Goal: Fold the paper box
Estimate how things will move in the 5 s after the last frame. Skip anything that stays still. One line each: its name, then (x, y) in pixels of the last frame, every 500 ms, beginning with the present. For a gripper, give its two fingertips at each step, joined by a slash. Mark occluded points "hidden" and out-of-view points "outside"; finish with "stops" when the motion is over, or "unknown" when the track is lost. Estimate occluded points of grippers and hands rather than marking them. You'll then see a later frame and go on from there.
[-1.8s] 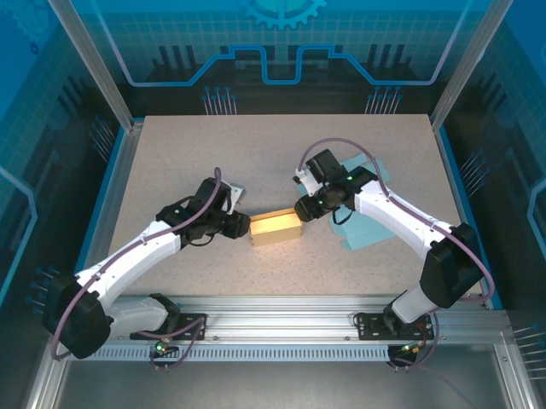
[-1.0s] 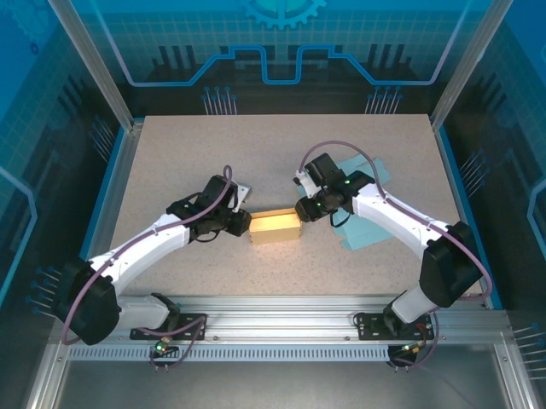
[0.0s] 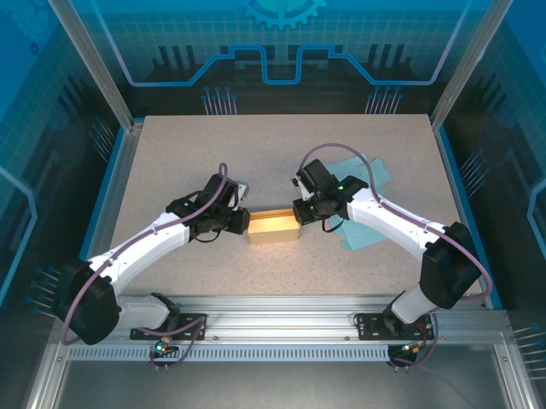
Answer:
robot's right gripper: (299, 214)/(303, 213) (301, 214)/(307, 212) (300, 215)/(306, 213) (301, 215)/(305, 214) (299, 218)/(301, 217) (298, 218)/(300, 218) (297, 218)/(298, 217) (296, 218)/(297, 218) (292, 218)/(293, 218) (296, 218)/(301, 217) (300, 219)/(307, 217)

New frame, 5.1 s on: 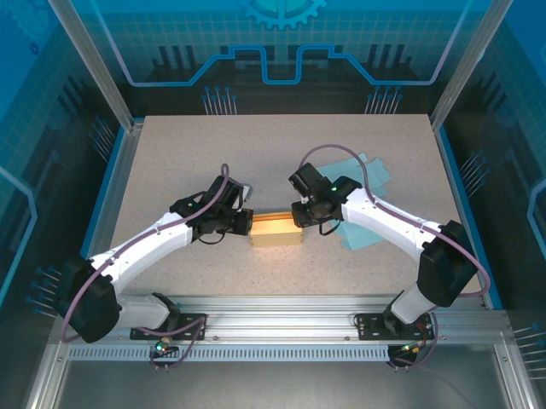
robot's left gripper: (249, 223)/(249, 223) (249, 223)/(249, 223) (249, 223)/(249, 223) (248, 223)/(248, 223) (247, 222)/(247, 222) (247, 221)/(247, 221) (247, 224)/(247, 224) (241, 224)/(251, 225) (232, 212)/(247, 212) (236, 210)/(247, 208) (237, 217)/(244, 215)
robot's right gripper: (300, 218)/(308, 216) (305, 223)/(312, 221) (301, 224)/(303, 223) (300, 225)/(301, 225) (297, 222)/(298, 222) (298, 226)/(299, 226) stops

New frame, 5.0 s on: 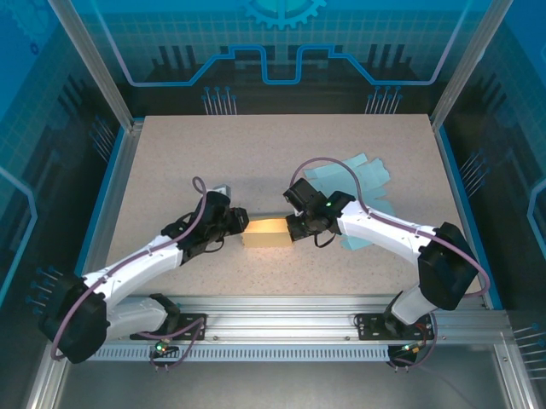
orange paper box: (267, 231) (267, 232) (268, 232) (267, 231) (268, 230) (269, 230) (270, 227) (270, 224) stops
robot's left gripper: (237, 217)/(244, 216) (239, 219)/(245, 217) (241, 219)/(246, 217) (236, 219)/(250, 216) (231, 214)/(248, 217) (235, 223)/(251, 227) (239, 222)/(255, 226) (240, 220)/(255, 223) (241, 220)/(255, 222) stops
robot's right gripper: (296, 228)/(297, 228) (294, 230)/(303, 227) (285, 223)/(303, 218) (289, 222)/(307, 216) (300, 222)/(316, 215) (296, 232)/(310, 225) (297, 226)/(304, 222) (297, 217)/(297, 217) (300, 215)/(305, 213) (298, 215)/(306, 210) (303, 220)/(317, 213)

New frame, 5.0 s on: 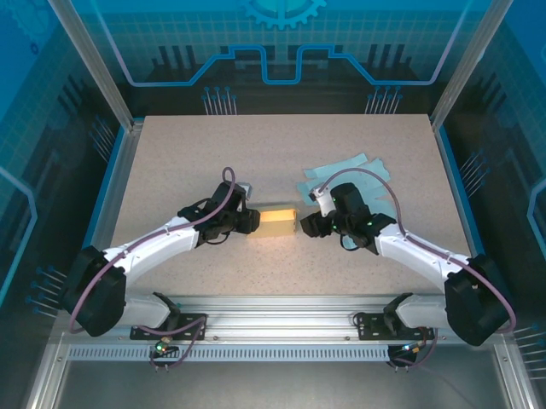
robot's right gripper: (303, 221)/(316, 213) (300, 219)/(312, 210) (297, 220)/(309, 211) (296, 214)/(305, 207) (297, 211)/(303, 206) (297, 206)/(298, 206) (295, 210)/(296, 210) (289, 214)/(289, 213) (296, 188)/(302, 184) (297, 207)/(307, 201) (294, 207)/(302, 202)

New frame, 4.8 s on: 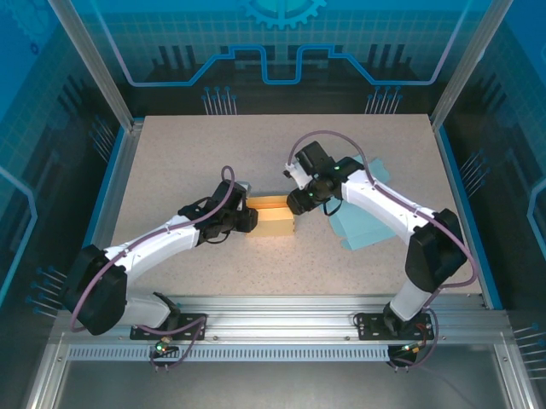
robot's left gripper: (242, 217)/(253, 218) (243, 217)/(253, 218) (243, 217)/(253, 218) (243, 216)/(253, 218) (243, 216)/(253, 217) (243, 216)/(253, 217) (243, 216)/(253, 217) (243, 216)/(254, 217) (239, 217)/(253, 218) (231, 215)/(247, 216) (230, 208)/(242, 209)
robot's right gripper: (294, 207)/(304, 200) (292, 203)/(299, 199) (294, 201)/(297, 200) (293, 201)/(294, 201) stops

